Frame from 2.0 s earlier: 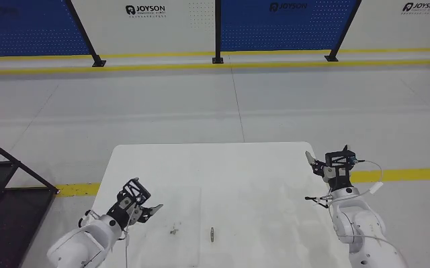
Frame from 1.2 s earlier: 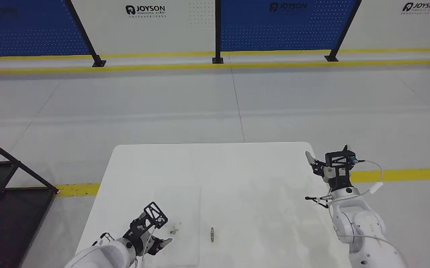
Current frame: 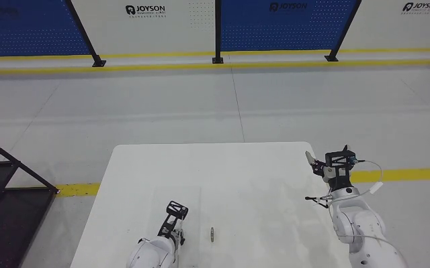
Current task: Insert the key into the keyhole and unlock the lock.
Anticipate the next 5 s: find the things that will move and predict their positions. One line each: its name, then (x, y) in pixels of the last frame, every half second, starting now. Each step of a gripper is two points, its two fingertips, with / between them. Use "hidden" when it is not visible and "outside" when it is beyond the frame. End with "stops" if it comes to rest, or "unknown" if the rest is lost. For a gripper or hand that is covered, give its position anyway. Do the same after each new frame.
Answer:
small silver key: hidden hidden hidden hidden (169, 235) (167, 241) (167, 241) (167, 241) (167, 241) (175, 237) (187, 231)
brass padlock: (212, 234) (212, 234) (212, 234) (212, 234) (212, 234) (212, 234) (212, 234) (212, 233) (212, 229) (226, 217) (249, 200)
left gripper: (169, 226)/(182, 234) (170, 229)/(178, 234) (171, 230)/(175, 233) (168, 230)/(172, 232) (166, 233)/(169, 235) (165, 239)/(167, 241) (165, 239)/(167, 241) (165, 239)/(167, 241) (165, 239)/(167, 241) (171, 235)/(174, 237) (183, 229)/(185, 230)
right gripper: (306, 151)/(347, 145) (306, 151)/(347, 145) (306, 151)/(347, 145) (306, 151)/(347, 145) (293, 163)/(330, 152) (233, 213)/(259, 189) (211, 236)/(226, 216) (203, 241)/(213, 228) (208, 234)/(214, 227) (223, 218)/(228, 215) (245, 197)/(251, 196)

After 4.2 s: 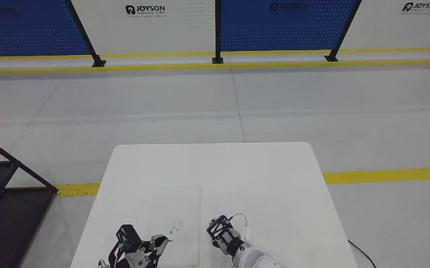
small silver key: (167, 241) (180, 235) (188, 231) (189, 224) (192, 215) (194, 220) (197, 221) stops
brass padlock: (212, 228) (235, 210) (249, 200) (235, 203) (215, 211) (215, 215) stops
left gripper: (165, 239)/(167, 241) (176, 233)/(179, 234) (183, 229)/(186, 230) (185, 223)/(187, 223) (187, 216)/(189, 215) (189, 220)/(191, 219) (191, 221)/(193, 220) stops
right gripper: (210, 230)/(214, 226) (232, 210)/(237, 208) (245, 197)/(251, 196) (231, 201)/(237, 200) (212, 209)/(218, 207) (213, 213)/(218, 211) (212, 213)/(217, 211) (211, 212)/(216, 210) (210, 213)/(216, 212) stops

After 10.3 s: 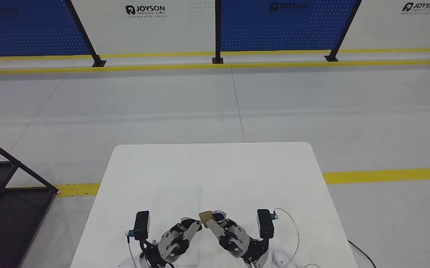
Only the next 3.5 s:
brass padlock: (211, 218) (210, 218) (210, 218) (210, 218) (214, 214) (205, 220) (189, 231) (179, 237)
left gripper: (197, 222)/(200, 222) (198, 224)/(200, 224) (198, 224)/(201, 225) (200, 222)/(202, 224) (200, 220)/(201, 222) (183, 218)/(187, 229) (155, 216)/(163, 241) (138, 215)/(149, 248)
right gripper: (208, 220)/(214, 217) (208, 220)/(214, 216) (206, 222)/(212, 218) (206, 222)/(212, 218) (208, 219)/(214, 215) (199, 226)/(205, 221) (184, 239)/(188, 232) (175, 247)/(179, 239)

